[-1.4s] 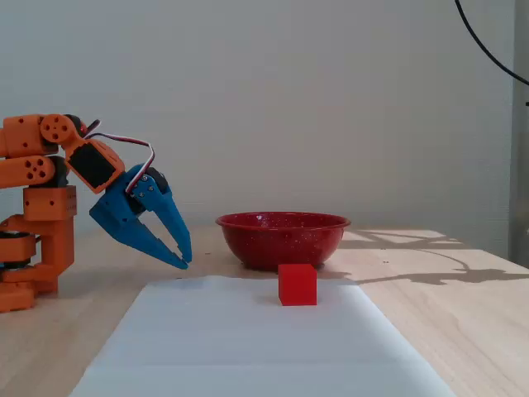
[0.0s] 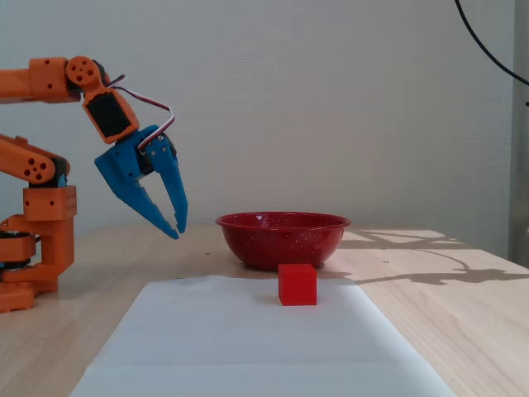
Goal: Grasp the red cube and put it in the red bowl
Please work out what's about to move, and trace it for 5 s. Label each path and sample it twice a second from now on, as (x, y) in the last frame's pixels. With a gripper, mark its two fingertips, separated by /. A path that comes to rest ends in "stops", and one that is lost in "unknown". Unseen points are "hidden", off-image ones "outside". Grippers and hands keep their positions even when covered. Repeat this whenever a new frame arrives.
blue two-finger gripper: (177, 238)/(182, 232) (207, 210)/(212, 205) (240, 213)/(283, 203) (251, 246)/(347, 205) (257, 272)/(357, 234) (263, 298)/(367, 263) (274, 298)/(377, 261) (268, 295)/(374, 263) (268, 297)/(368, 271) (269, 298)/(361, 280) (269, 299)/(317, 299)

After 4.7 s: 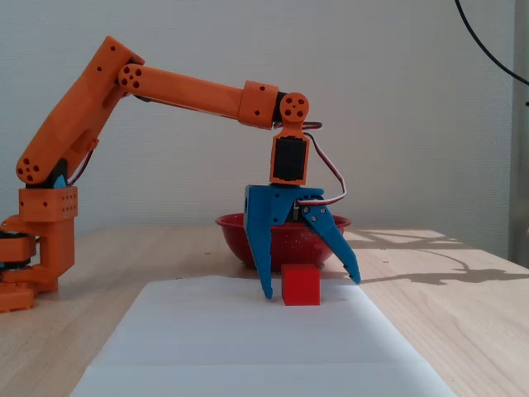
red cube: (301, 285) (293, 275) (288, 251) (295, 143) (276, 142) (288, 219) hidden hidden hidden hidden hidden
blue two-finger gripper: (269, 299)/(358, 283) (269, 288)/(314, 289) (267, 263)/(308, 265) (279, 161)/(315, 148) (263, 158)/(293, 145) (260, 190)/(300, 169) (262, 191)/(275, 183) (243, 160)/(248, 154) (223, 207)/(226, 199) (208, 246)/(210, 238) (198, 258)/(201, 251)

